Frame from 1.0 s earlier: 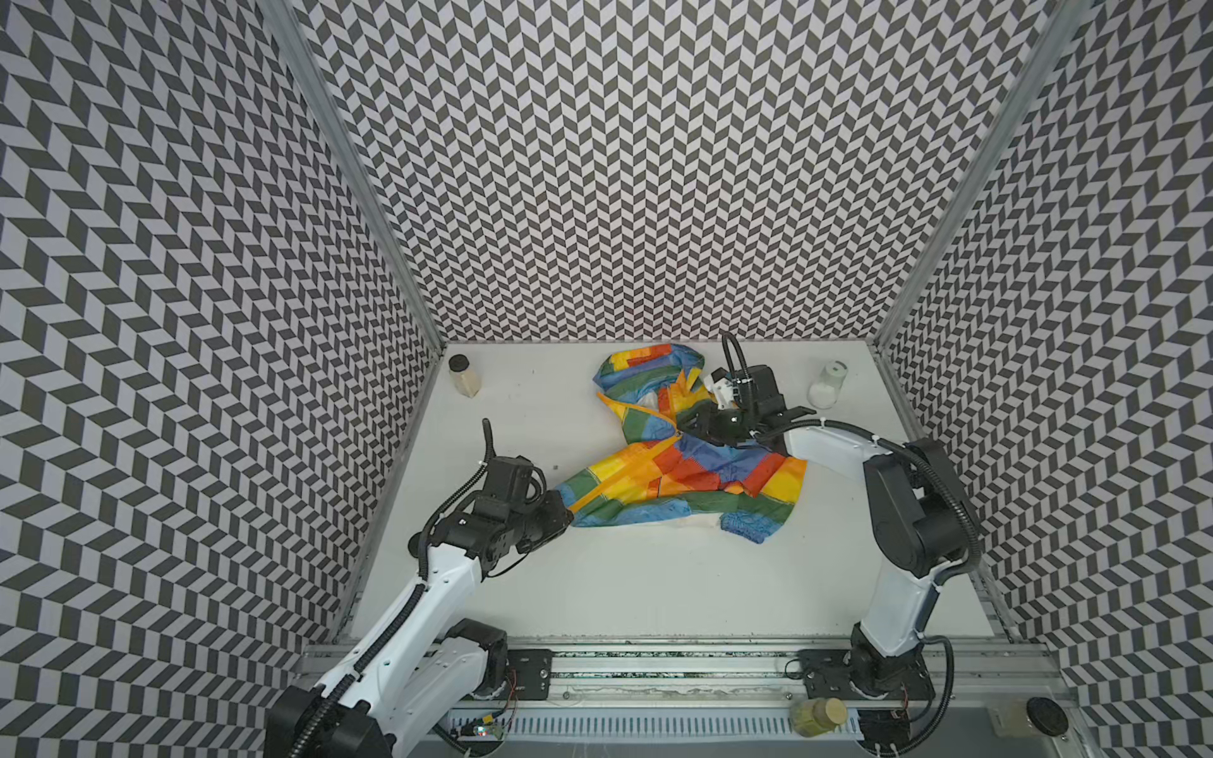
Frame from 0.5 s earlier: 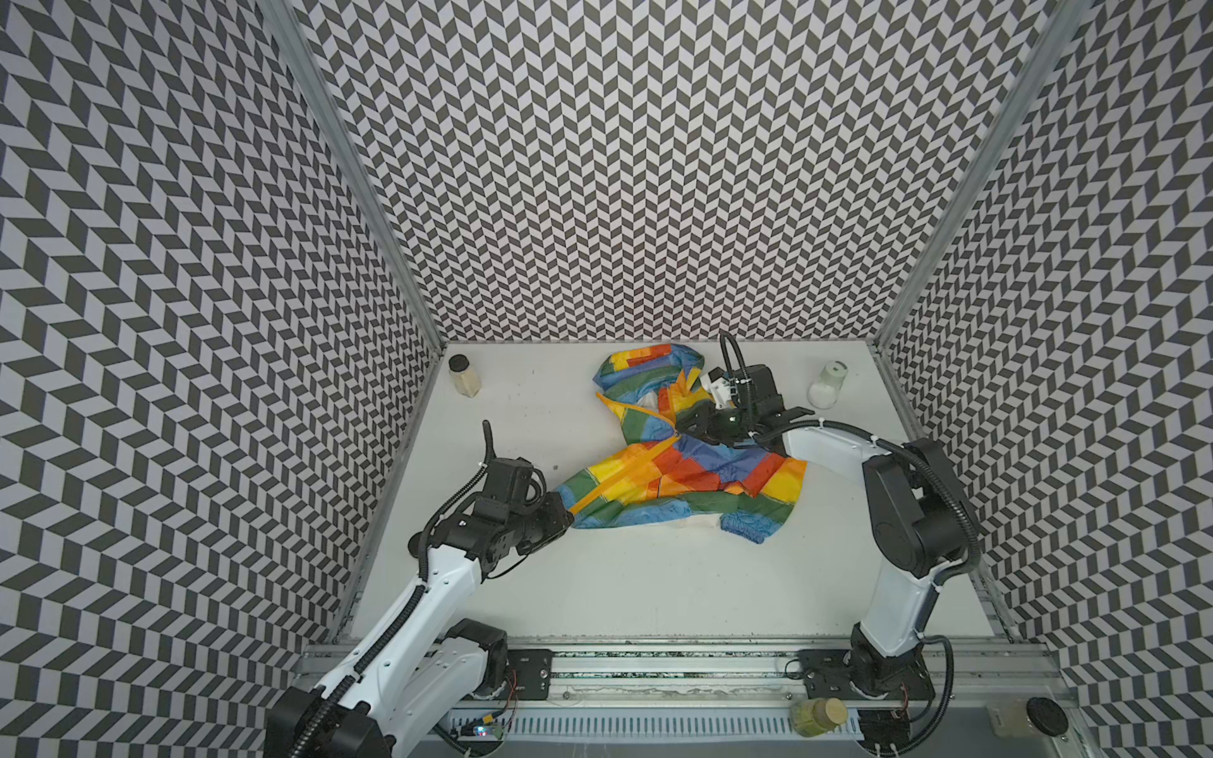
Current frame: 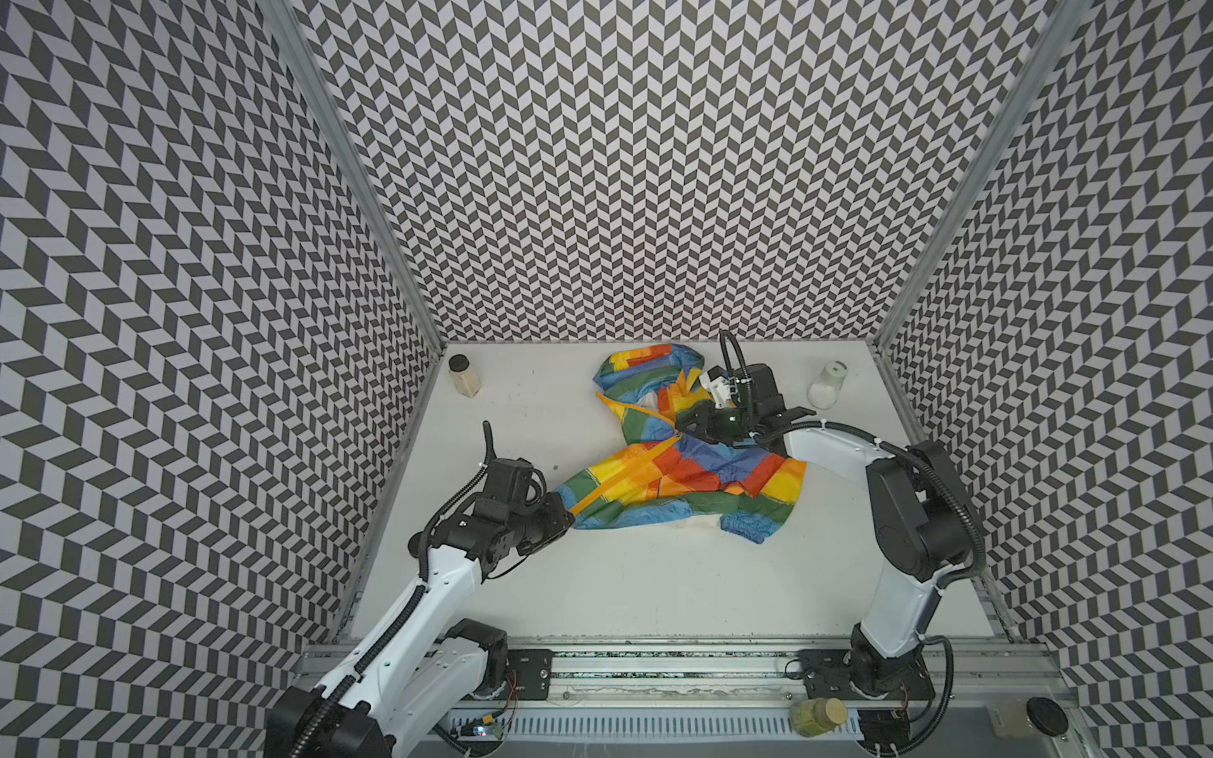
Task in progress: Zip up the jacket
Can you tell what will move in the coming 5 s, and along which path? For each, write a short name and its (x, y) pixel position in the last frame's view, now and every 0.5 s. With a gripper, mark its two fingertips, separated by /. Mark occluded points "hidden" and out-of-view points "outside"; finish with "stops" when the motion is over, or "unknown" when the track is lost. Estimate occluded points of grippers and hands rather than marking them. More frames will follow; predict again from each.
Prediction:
rainbow-striped jacket: (686, 459) (686, 459) (687, 456) (689, 452) (687, 451) (675, 432) (667, 400) (658, 432) stops
robot's left gripper: (571, 519)/(572, 519) (572, 519)/(572, 519) (575, 506)/(576, 506) (576, 473)/(577, 473) (545, 449)/(546, 449) (538, 342)/(539, 341) (536, 313)/(537, 312) (510, 411)/(548, 385) (458, 386)/(499, 365) (478, 433)/(523, 422) (478, 451)/(525, 443)
robot's right gripper: (675, 422)/(677, 423) (676, 425)/(676, 425) (687, 415)/(687, 415) (705, 392)/(705, 392) (722, 365)/(722, 365) (772, 339)/(772, 339) (794, 342)/(794, 342) (762, 396)/(783, 402) (827, 413)/(867, 427) (812, 439)/(855, 443) (797, 459)/(838, 461)

